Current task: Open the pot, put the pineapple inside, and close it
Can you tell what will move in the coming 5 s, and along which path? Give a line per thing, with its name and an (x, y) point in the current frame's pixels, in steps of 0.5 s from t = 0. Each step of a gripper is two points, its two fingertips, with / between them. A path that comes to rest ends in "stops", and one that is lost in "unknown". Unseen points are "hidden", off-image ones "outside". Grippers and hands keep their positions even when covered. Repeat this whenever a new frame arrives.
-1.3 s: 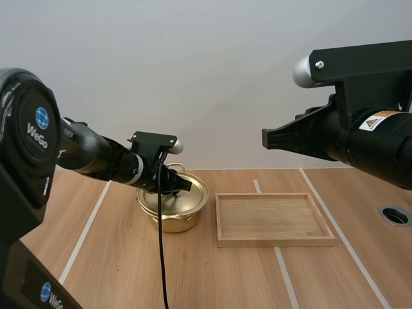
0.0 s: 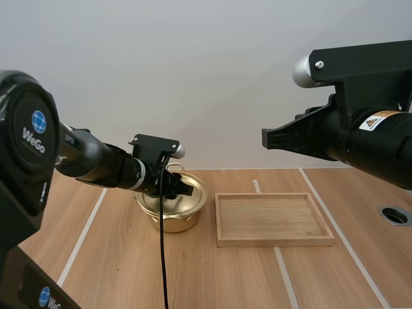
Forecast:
robot's left gripper: (170, 192)/(187, 196) (170, 184)/(194, 191) (167, 155)/(193, 162) (163, 130)/(192, 138) (112, 50)/(157, 62) outside outside (1, 56)/(2, 56) (105, 142)/(105, 142) (119, 202)/(119, 202) (122, 221)/(122, 221)
robot's right gripper: (300, 122)/(300, 122) (300, 122)/(300, 122) (296, 133)/(296, 133) (305, 114)/(305, 114) (328, 53)/(328, 53) (344, 30)/(344, 30) (354, 20)/(354, 20) stops

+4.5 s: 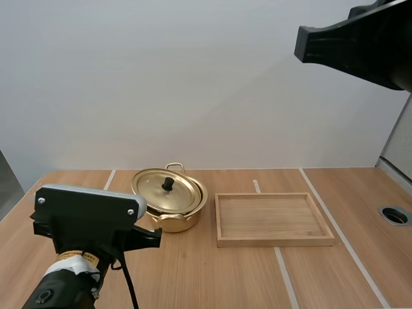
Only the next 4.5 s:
robot's left gripper: (119, 202)/(119, 202) (122, 221)/(122, 221) (117, 221)/(117, 221) stops
robot's right gripper: (354, 19)/(354, 19) (354, 19)/(354, 19) (354, 19)/(354, 19) (354, 18)/(354, 18) (305, 171)/(305, 171) (286, 210)/(286, 210) (285, 228)/(285, 228) (290, 231)/(290, 231) stops

